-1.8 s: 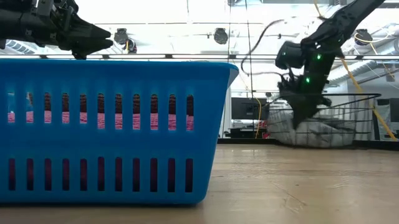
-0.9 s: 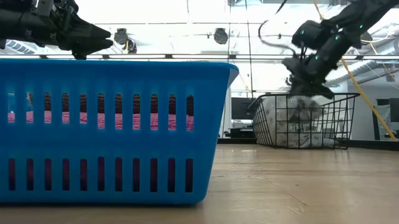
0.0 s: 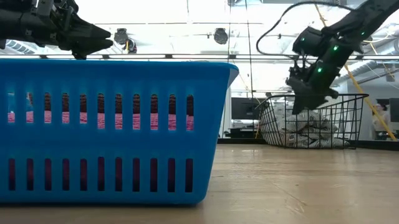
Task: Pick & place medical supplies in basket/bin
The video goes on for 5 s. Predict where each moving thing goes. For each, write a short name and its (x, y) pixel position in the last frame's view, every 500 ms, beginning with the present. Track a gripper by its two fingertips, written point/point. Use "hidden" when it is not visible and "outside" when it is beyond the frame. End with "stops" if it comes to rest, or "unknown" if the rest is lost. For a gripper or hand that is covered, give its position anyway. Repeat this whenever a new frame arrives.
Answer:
right gripper: (292, 114)/(310, 111) (283, 91)/(291, 94) (286, 118)/(291, 118) (298, 110)/(301, 110) (314, 114)/(317, 114) (316, 123)/(321, 123) (309, 121)/(313, 121) (300, 92)/(302, 92) (295, 72)/(297, 73) (298, 63)/(299, 66) (304, 53)/(305, 56)

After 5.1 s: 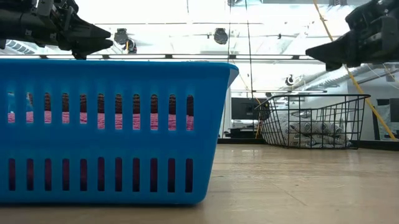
left gripper: (111, 34)/(113, 43) (111, 34)/(113, 43) (111, 34)/(113, 42) (109, 20)/(113, 30) (106, 0)/(112, 12) outside outside outside outside outside (16, 93)/(0, 95)

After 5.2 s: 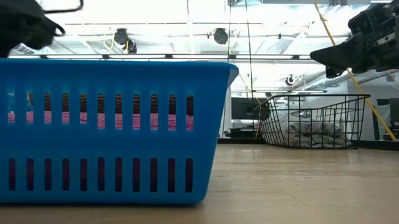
white wrapped gauze pack: hidden hidden hidden hidden hidden hidden hidden hidden (129, 61) (169, 57) hidden
left gripper: (16, 93)/(0, 95) (53, 113)/(16, 115) (49, 122)/(18, 124) (44, 128)/(21, 129) (42, 127)/(26, 128) (42, 127)/(26, 128) (50, 120)/(34, 122) (92, 87)/(75, 92) (136, 54)/(120, 61) (172, 48)/(159, 55) (187, 74)/(174, 79)

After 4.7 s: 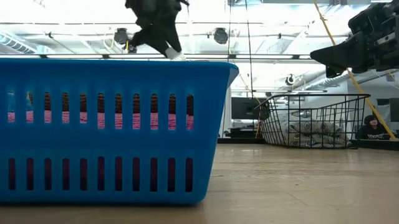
left gripper: (180, 52)/(168, 58) (190, 89)/(178, 93) (195, 102)/(182, 106) (199, 116)/(186, 119) (205, 117)/(181, 122) (196, 90)/(171, 96) (150, 87)/(123, 91) (105, 107)/(75, 109) (91, 123)/(59, 123) (91, 128)/(60, 129) (85, 136)/(61, 136)

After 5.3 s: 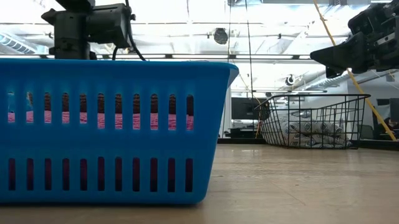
white bandage roll: hidden hidden hidden hidden hidden hidden hidden hidden hidden (201, 36) (209, 18)
left gripper: (80, 138)/(64, 138) (80, 139)/(67, 139) (80, 139)/(67, 139) (80, 139)/(67, 139) (80, 139)/(67, 139) (80, 139)/(67, 139) (80, 139)/(67, 139) (90, 131)/(78, 132) (141, 90)/(129, 95) (192, 37)/(182, 48) (210, 8)/(200, 22)

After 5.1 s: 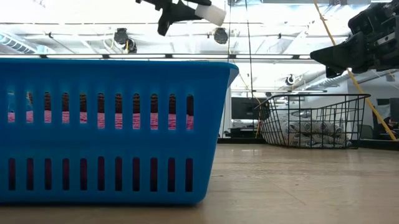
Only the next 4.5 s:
white bandage roll: (211, 14) (226, 17) (220, 47) hidden hidden hidden hidden hidden hidden hidden
left gripper: (211, 4)/(203, 18) (227, 7)/(216, 20) (224, 39)/(211, 48) (180, 80)/(168, 84) (176, 99)/(163, 102) (178, 110)/(165, 113) (174, 119)/(162, 123) (172, 127)/(160, 130) stops

